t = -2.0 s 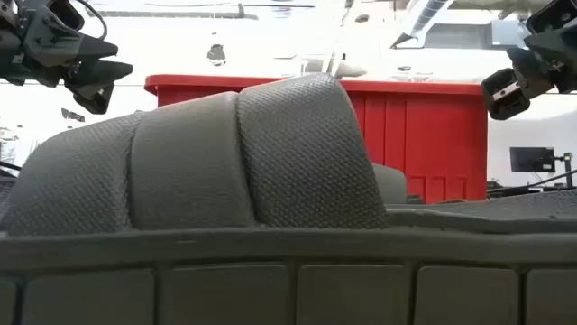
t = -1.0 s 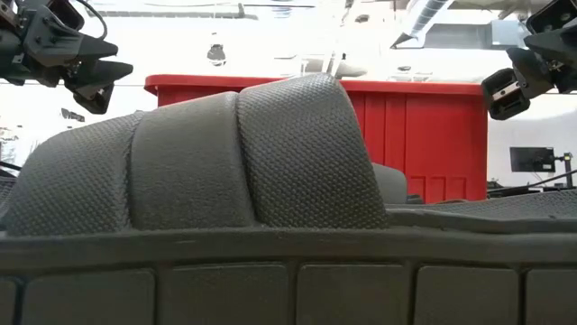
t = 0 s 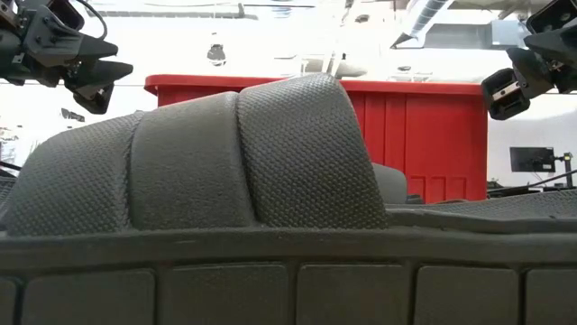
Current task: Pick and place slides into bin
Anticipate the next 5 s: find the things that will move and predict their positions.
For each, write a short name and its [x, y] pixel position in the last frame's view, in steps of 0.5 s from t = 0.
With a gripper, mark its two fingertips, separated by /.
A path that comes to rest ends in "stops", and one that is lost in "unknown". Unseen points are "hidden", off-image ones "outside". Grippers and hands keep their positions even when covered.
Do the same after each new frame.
robot's left gripper: [131, 70]/[117, 55] [131, 70]/[117, 54] [131, 70]/[117, 54] [133, 73]/[121, 56] [94, 48]/[72, 19] outside outside outside [202, 29]/[185, 41] [170, 123]/[144, 130] [200, 172]/[177, 180]

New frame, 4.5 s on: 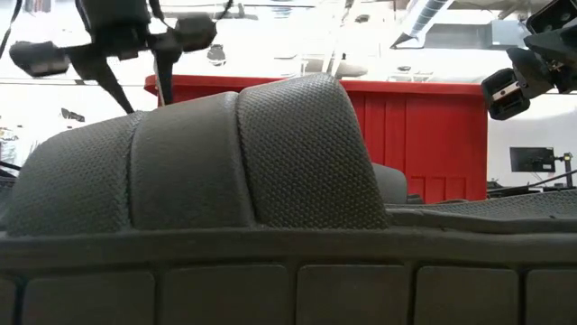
black slide sandal: [305, 199] [305, 199] [305, 199] [305, 199] [305, 199] [305, 199] [305, 199] [305, 199] [305, 199] [304, 197] [301, 185]
robot's left gripper: [170, 123]/[144, 130] [200, 172]/[177, 180] [193, 182]/[170, 188] [191, 193]/[167, 200] [204, 191]/[181, 199] [196, 193]/[174, 200] [192, 195]/[177, 199] [184, 197]/[184, 197] [193, 192]/[193, 192] [188, 182]/[188, 182] [198, 155]/[198, 155]

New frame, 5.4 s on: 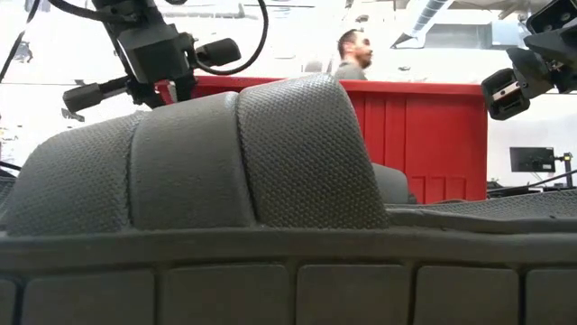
black slide sandal: [298, 173] hidden [269, 125] [252, 75] [256, 29] [275, 2] [268, 11] [261, 41] [257, 58] hidden hidden
robot's left gripper: [189, 142]/[189, 142] [182, 120]/[182, 120] [159, 96]/[159, 96] [147, 52]/[147, 52] [169, 11]/[169, 11] outside [236, 4]/[236, 4] [236, 31]/[236, 31] [242, 61]/[242, 61] [238, 93]/[238, 93] [234, 111]/[234, 111]

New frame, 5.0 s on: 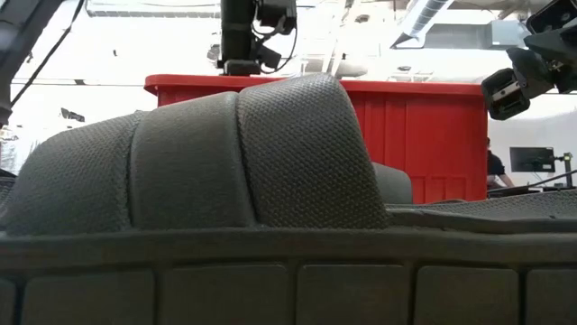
robot's left gripper: [234, 111]/[234, 111] [230, 123]/[230, 123] [227, 127]/[227, 127] [223, 135]/[223, 135] [224, 157]/[224, 157] [227, 157]/[227, 157] [227, 157]/[228, 158] [223, 156]/[224, 158] [235, 130]/[237, 132] [275, 68]/[279, 66] outside

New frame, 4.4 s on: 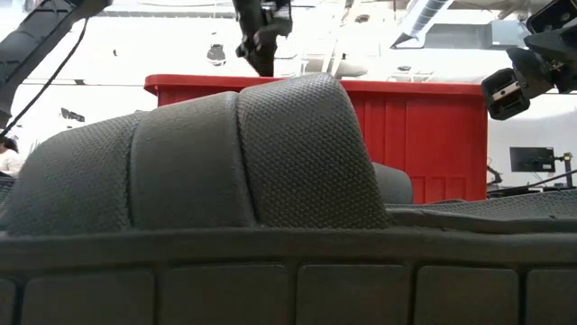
robot's left gripper: [267, 84]/[271, 83] outside outside outside outside outside outside outside outside outside outside

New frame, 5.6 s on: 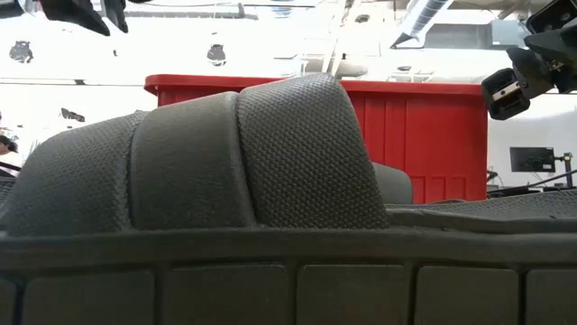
dark gray slide sandal: [318, 204] [318, 204] [318, 204] [318, 204] [318, 204] [318, 204] [318, 204] [318, 204] [318, 204] [320, 203] [338, 202]
robot's left gripper: [126, 30]/[112, 33] [116, 57]/[102, 65] [110, 52]/[94, 62] [129, 89]/[114, 100] [125, 123]/[109, 136] [151, 140]/[134, 153] [173, 114]/[149, 132] [146, 140]/[114, 161] [149, 143]/[116, 163] [151, 167]/[118, 186] [152, 199]/[117, 218]

